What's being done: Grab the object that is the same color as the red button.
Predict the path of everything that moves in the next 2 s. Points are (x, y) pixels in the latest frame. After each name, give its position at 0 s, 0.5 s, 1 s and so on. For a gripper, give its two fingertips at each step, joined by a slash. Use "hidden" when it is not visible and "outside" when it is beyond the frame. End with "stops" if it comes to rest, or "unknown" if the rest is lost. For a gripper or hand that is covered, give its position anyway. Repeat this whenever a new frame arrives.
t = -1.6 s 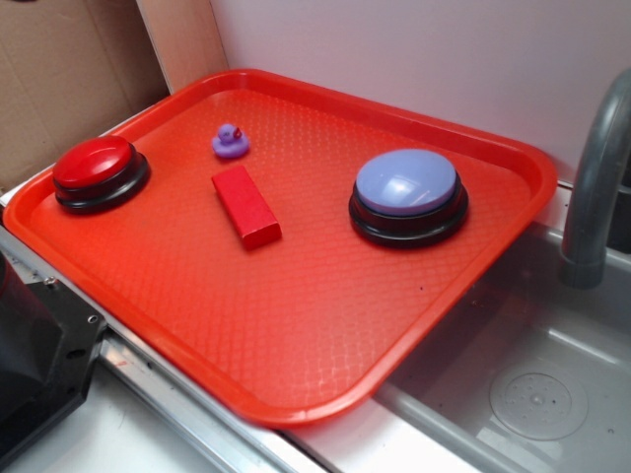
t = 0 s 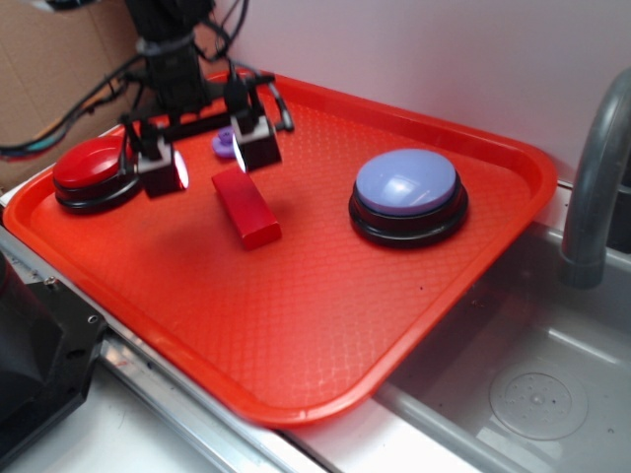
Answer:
red rectangular block: (246, 207) (239, 209) (224, 217) (189, 116) (229, 8)
robot's right gripper: (190, 193)/(264, 170) (212, 231)/(285, 212) (219, 228)/(275, 216) (179, 135)/(235, 145) (215, 14)/(253, 43)

